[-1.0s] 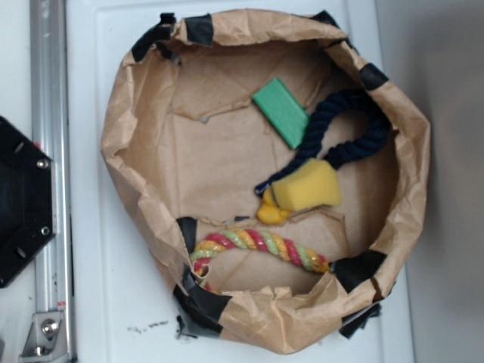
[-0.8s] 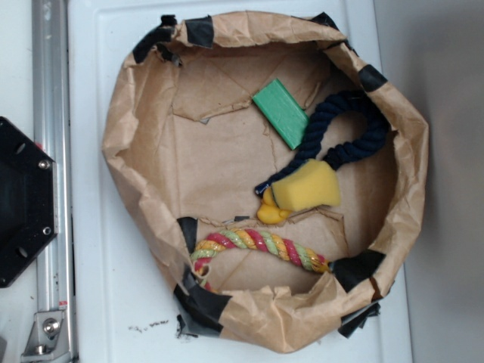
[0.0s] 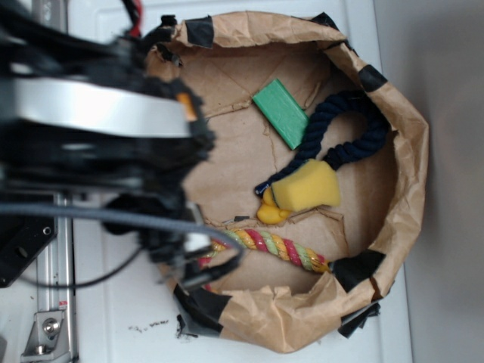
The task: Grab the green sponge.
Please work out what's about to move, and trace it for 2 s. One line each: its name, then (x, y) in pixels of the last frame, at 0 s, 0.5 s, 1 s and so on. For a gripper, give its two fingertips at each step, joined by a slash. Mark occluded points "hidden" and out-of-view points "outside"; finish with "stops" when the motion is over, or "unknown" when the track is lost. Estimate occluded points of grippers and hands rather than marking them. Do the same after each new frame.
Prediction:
yellow sponge with green side: (306, 186) hidden (308, 191) (289, 164) (271, 138)
black robot gripper: (113, 102)/(121, 212) (249, 115)/(263, 215) (304, 166)/(318, 207) (285, 140)/(298, 185) (266, 113)/(278, 163)

